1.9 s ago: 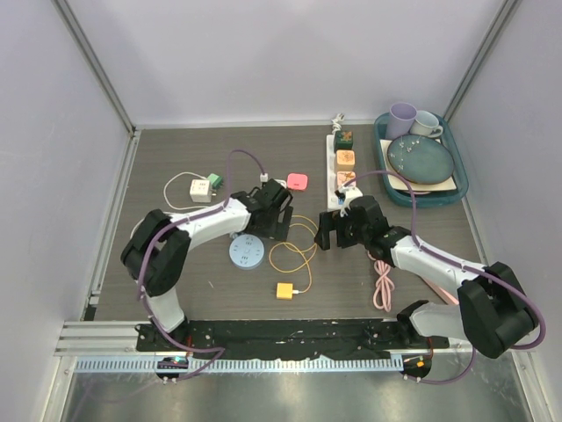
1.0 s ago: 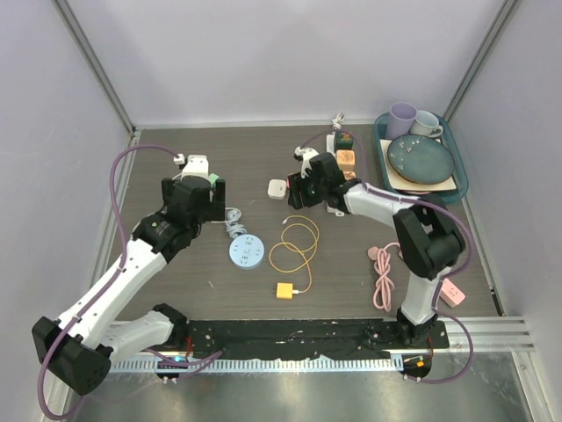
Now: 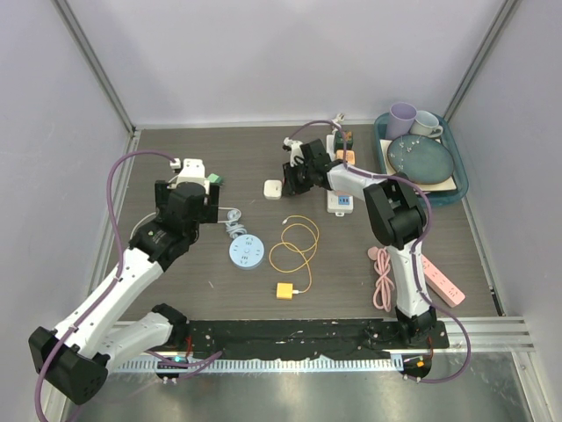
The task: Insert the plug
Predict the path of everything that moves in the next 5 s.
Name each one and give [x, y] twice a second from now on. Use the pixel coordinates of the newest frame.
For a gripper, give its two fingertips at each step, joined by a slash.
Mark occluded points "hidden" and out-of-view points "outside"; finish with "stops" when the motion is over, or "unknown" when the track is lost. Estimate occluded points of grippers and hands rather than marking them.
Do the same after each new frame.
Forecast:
white square plug adapter: [273, 189] [273, 200] [276, 218] [278, 232] [281, 243] [279, 244] [273, 239] [269, 237] [274, 227] [279, 215] [279, 215]
robot's left gripper: [171, 201]/[206, 202] [172, 201]/[207, 202] [185, 204]/[219, 204] [218, 213]/[246, 205] [221, 224]/[248, 216] [219, 229]/[247, 223] [218, 232]/[246, 225] [220, 238]/[248, 232] [221, 236]/[247, 229] [238, 219]/[258, 212] [260, 211]/[273, 205]
robot's right gripper: [282, 194]/[286, 192] [281, 195]/[281, 195] [283, 214]/[283, 214] [279, 225]/[280, 224] [285, 233]/[296, 228] [280, 243]/[292, 245] [275, 236]/[284, 239] [273, 237]/[277, 238] [280, 233]/[282, 234] [287, 215]/[288, 215] [286, 216]/[286, 216]

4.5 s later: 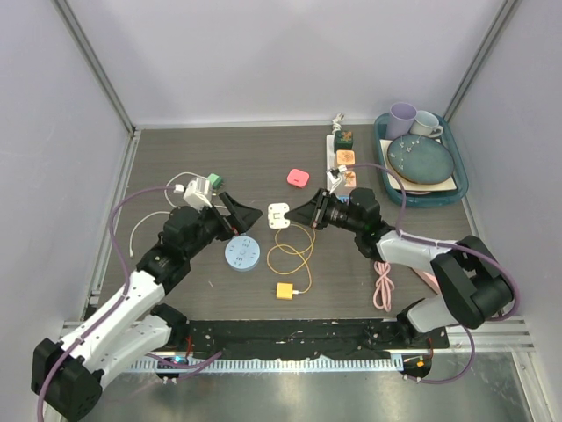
white square plug adapter: [279, 215] [279, 215] [279, 215] [280, 215] [279, 215] [278, 215] [279, 215] [289, 217] [304, 225] [302, 231] [290, 226]
round blue power socket: [242, 253] [242, 253] [242, 253] [242, 253] [242, 253] [242, 253] [242, 253] [242, 253] [244, 252] [254, 247] [258, 244]
robot's left gripper: [240, 218]/[260, 211] [261, 211]/[274, 205] [270, 212]/[275, 210] [272, 214]/[274, 214] [272, 215]/[274, 215] [271, 216]/[273, 215] [258, 221]/[271, 216] [221, 237]/[246, 229] [220, 253]/[247, 244] [243, 256]/[266, 245] [246, 247]/[269, 236]
robot's right gripper: [287, 215]/[288, 215] [286, 216]/[286, 216] [287, 214]/[287, 214] [287, 214]/[288, 214] [279, 219]/[279, 220] [277, 218]/[276, 219] [277, 218]/[277, 218] [288, 216]/[290, 215] [303, 229]/[306, 227] [302, 236]/[306, 234] [290, 233]/[294, 232]

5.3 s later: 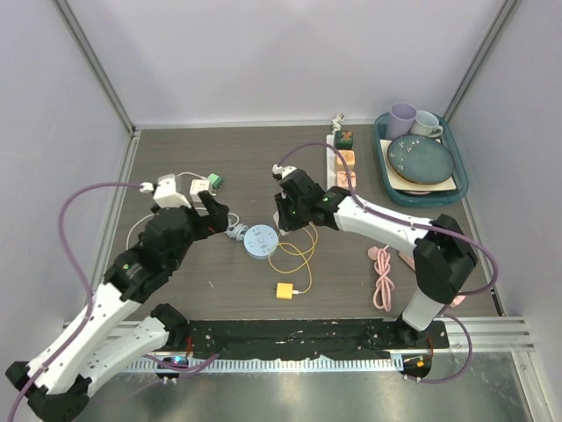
robot's left gripper: [195, 214]/[226, 206] [157, 219]/[193, 213] [154, 218]/[189, 212] [154, 219]/[190, 213] [154, 219]/[190, 213] [155, 219]/[191, 213] [156, 219]/[191, 213] [156, 219]/[191, 213] [156, 219]/[191, 213] [171, 221]/[204, 215] [222, 250]/[240, 239]
robot's right gripper: [282, 226]/[286, 224] [276, 229]/[280, 227] [277, 230]/[281, 228] [275, 231]/[280, 228] [275, 231]/[279, 229] [273, 231]/[277, 229] [274, 231]/[279, 229] [274, 233]/[278, 230] [272, 232]/[277, 230] stops

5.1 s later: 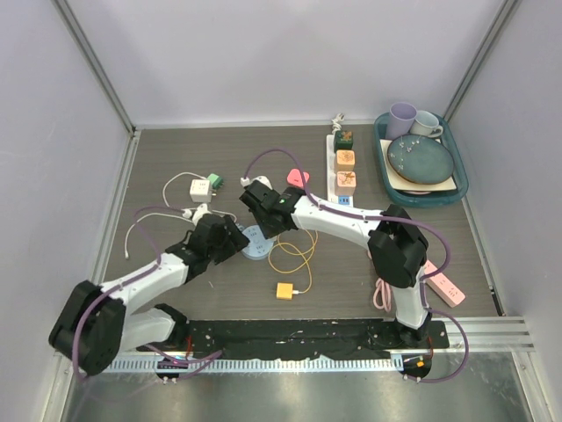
white square plug adapter: hidden hidden [279, 226] [271, 218] [266, 205] [273, 206] [276, 207] [277, 208] [279, 209] [280, 211] [283, 200]
robot's left gripper: [231, 249]/[247, 239] [251, 240]/[259, 233] [245, 242]/[257, 232] [239, 212]/[253, 201] [266, 206]/[270, 199] [271, 206]/[270, 202] [270, 207]/[270, 206] [271, 208]/[271, 208] [272, 209]/[272, 209] [272, 211]/[273, 210] [244, 218]/[260, 211]
robot's right gripper: [268, 233]/[273, 231] [263, 236]/[268, 234] [277, 232]/[281, 230] [272, 218]/[274, 217] [265, 209]/[266, 208] [273, 209]/[273, 208] [277, 209]/[277, 209] [277, 210]/[279, 211] [276, 208]/[279, 208] [276, 208]/[277, 208] [281, 196]/[284, 195]

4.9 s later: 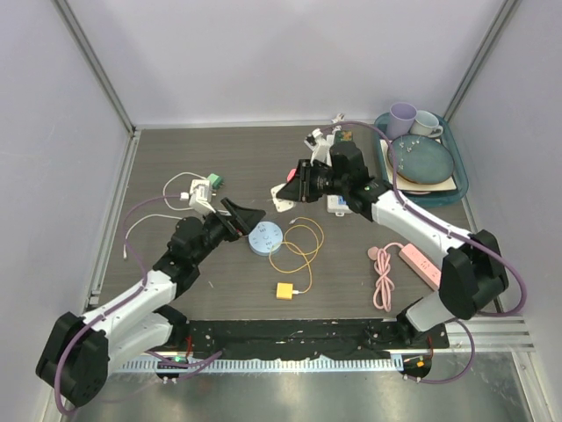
white square plug adapter: [283, 198] [282, 215] [282, 226] stops
robot's left gripper: [248, 217]/[263, 210] [234, 236]/[252, 227] [236, 246]/[252, 237] [240, 246]/[255, 238] [241, 247]/[257, 238] [243, 247]/[257, 239] [244, 247]/[258, 239] [250, 245]/[260, 238] stops
robot's right gripper: [279, 195]/[283, 194] [282, 216]/[286, 214] [275, 226]/[279, 223] [280, 224]/[284, 221] [275, 222]/[280, 219] stops

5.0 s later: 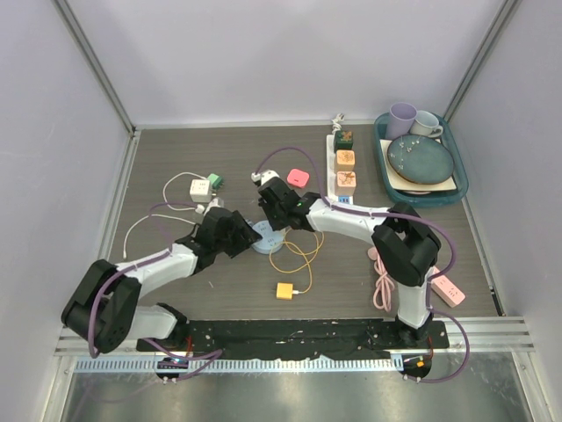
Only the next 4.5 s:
pink square plug adapter: [298, 178] [298, 178] [298, 178] [297, 178] [295, 179] [292, 187] [287, 194] [286, 200] [290, 207] [291, 209]
robot's left gripper: [248, 244]/[260, 236] [220, 218]/[242, 204] [183, 197]/[215, 189] [175, 205]/[209, 202] [176, 204]/[210, 202] [178, 204]/[211, 203] [200, 207]/[229, 203] [247, 200]/[268, 192] [235, 208]/[256, 199] [222, 222]/[247, 217]
robot's right gripper: [273, 224]/[278, 221] [272, 230]/[291, 218] [291, 178]/[314, 171] [292, 181]/[311, 171] [289, 185]/[305, 175] [292, 197]/[305, 189] [295, 189]/[310, 183] [290, 192]/[291, 191] [297, 203]/[309, 200] [297, 212]/[311, 197]

